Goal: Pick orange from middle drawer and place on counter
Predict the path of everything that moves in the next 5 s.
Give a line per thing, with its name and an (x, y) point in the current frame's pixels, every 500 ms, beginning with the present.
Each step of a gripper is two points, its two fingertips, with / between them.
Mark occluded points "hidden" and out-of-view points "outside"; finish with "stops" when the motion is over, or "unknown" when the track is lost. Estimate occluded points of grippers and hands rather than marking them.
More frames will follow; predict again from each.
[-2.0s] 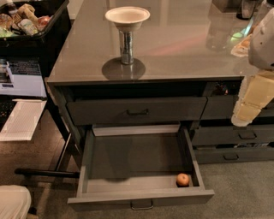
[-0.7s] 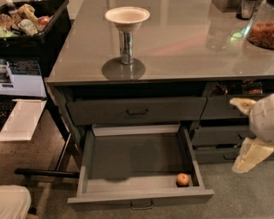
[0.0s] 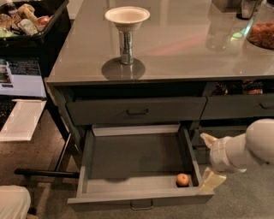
robot gripper: (201, 135)/(202, 190) (202, 132)/(200, 188) (204, 129)/(199, 183) (203, 126)/(200, 177) (199, 125)/(203, 170) (195, 131)/(203, 173) (191, 135)/(201, 176) (186, 135)/(193, 175) (184, 136)/(191, 177) (183, 139)/(190, 179) (182, 145)/(188, 184)

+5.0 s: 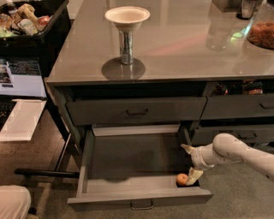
orange: (183, 180) (183, 180) (183, 180) (183, 180) (182, 177) (181, 173) (182, 172) (181, 169) (179, 159) (179, 134) (179, 106)
robot gripper: (182, 145)/(188, 184) (181, 147)/(187, 185) (180, 149)/(186, 186) (178, 152)/(184, 186) (177, 157)/(182, 184) (177, 162)/(180, 180) (176, 164)/(179, 179) (176, 161)/(179, 176) (174, 151)/(178, 167) (173, 126)/(177, 144) (174, 96)/(175, 115)

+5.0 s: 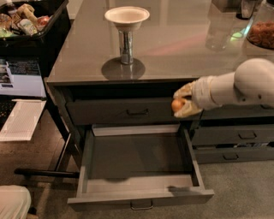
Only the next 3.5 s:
orange: (179, 106) (181, 82) (180, 67) (180, 58) (179, 54) (178, 54) (179, 54) (173, 53)
robot gripper: (174, 96)/(175, 115) (177, 71)/(175, 91) (178, 56)/(174, 75) (179, 47)/(172, 64) (178, 44)/(170, 59) (178, 43)/(170, 57) (180, 41)/(171, 56) (193, 28)/(170, 68)

